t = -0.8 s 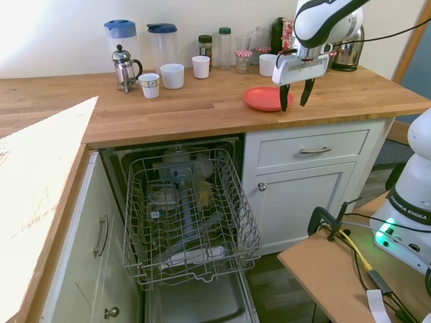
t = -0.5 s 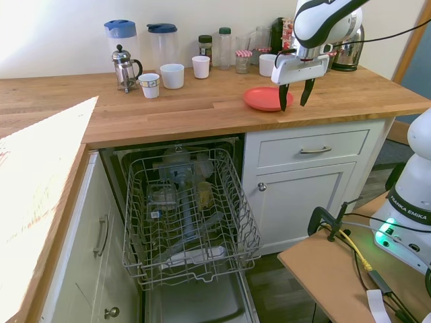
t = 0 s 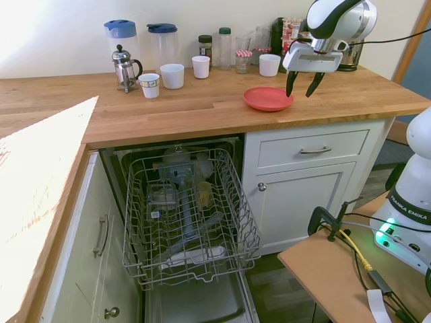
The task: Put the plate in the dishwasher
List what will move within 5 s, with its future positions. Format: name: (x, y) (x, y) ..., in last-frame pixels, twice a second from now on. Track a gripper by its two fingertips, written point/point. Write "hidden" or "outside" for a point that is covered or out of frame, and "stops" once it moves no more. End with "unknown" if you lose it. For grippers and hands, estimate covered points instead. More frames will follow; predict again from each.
red plate: (268, 99) (268, 99) (266, 99) (262, 98) (258, 96) (254, 93) (238, 114) (216, 148) (194, 182) (173, 209) (175, 223)
gripper: (309, 95)/(290, 95) (298, 99)/(280, 95) (295, 101)/(277, 96) (289, 102)/(278, 99) (282, 100)/(279, 99) (277, 93)/(276, 93) (265, 44)/(265, 44) (202, 86)/(202, 86) (183, 145)/(183, 145) (158, 189)/(158, 189) (164, 200)/(164, 200)

